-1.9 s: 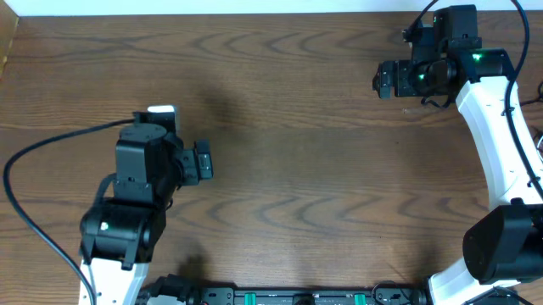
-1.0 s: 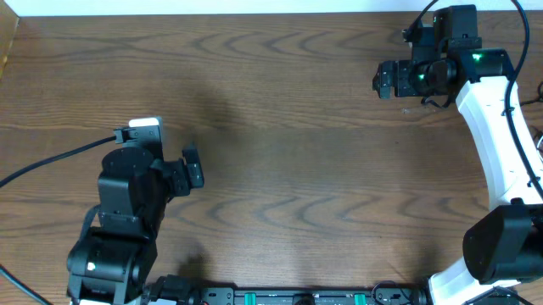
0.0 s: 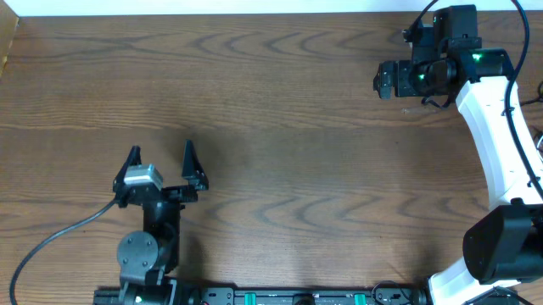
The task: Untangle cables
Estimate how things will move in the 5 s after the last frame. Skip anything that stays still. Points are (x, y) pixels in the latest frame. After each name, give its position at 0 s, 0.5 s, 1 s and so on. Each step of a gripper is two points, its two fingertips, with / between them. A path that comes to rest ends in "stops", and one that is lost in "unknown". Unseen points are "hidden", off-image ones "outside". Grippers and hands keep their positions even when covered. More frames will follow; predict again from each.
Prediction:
robot's left gripper: (139, 147)/(188, 142) (133, 163)/(181, 158) (152, 173)/(196, 167) (156, 174)/(199, 169) (172, 170)/(217, 176) stops
robot's right gripper: (376, 82)/(417, 80) (376, 82)/(417, 80) (376, 82)/(417, 81) (376, 82)/(417, 81) (376, 82)/(417, 81) (376, 82)/(417, 81) (376, 82)/(417, 81) (376, 82)/(417, 81) (381, 82)/(424, 80) (388, 79)/(433, 77) (382, 120)/(424, 115)

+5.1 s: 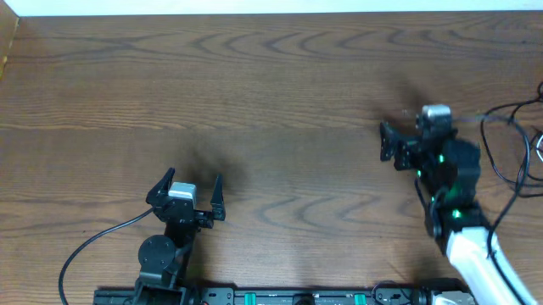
robot's right gripper: (382, 124)/(425, 119) (386, 158)/(430, 152) (394, 170)/(439, 168) (404, 170)/(452, 168) stops

